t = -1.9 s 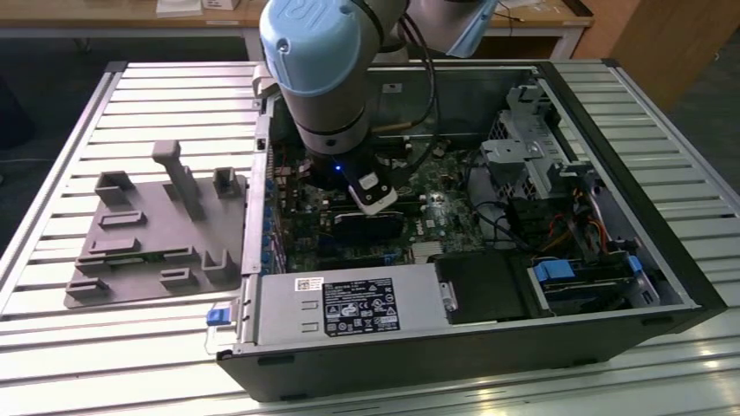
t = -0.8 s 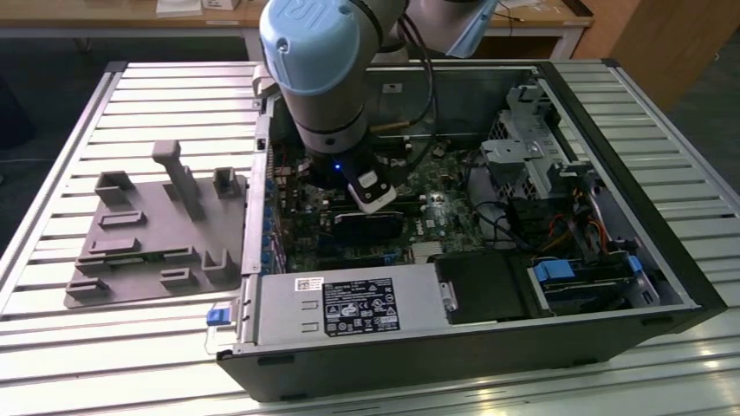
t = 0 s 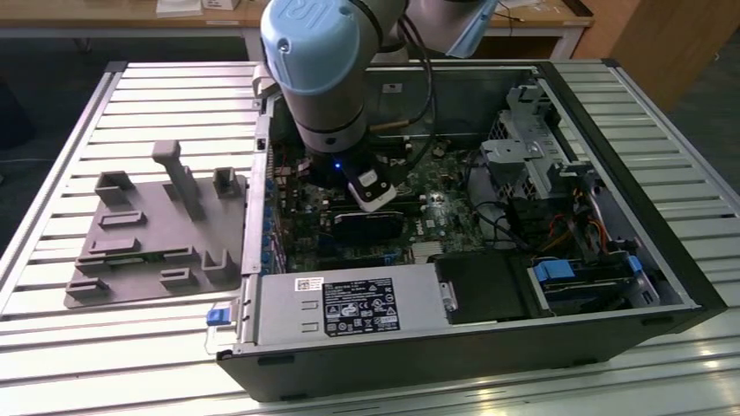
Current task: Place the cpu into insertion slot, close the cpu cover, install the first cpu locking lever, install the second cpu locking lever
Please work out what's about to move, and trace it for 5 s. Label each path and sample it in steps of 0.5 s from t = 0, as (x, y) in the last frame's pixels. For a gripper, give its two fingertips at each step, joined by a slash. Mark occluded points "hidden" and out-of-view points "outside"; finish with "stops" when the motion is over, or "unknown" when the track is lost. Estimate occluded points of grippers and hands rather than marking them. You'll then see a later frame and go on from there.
gripper: (351, 194)/(350, 194) (350, 195)/(350, 195) (350, 195)/(350, 195) (350, 192)/(350, 192) (351, 186)/(351, 186) (351, 178)/(351, 178) (351, 172)/(351, 172) (353, 173)/(353, 173) (361, 173)/(361, 173) (370, 174)/(370, 174) (378, 174)/(378, 174)

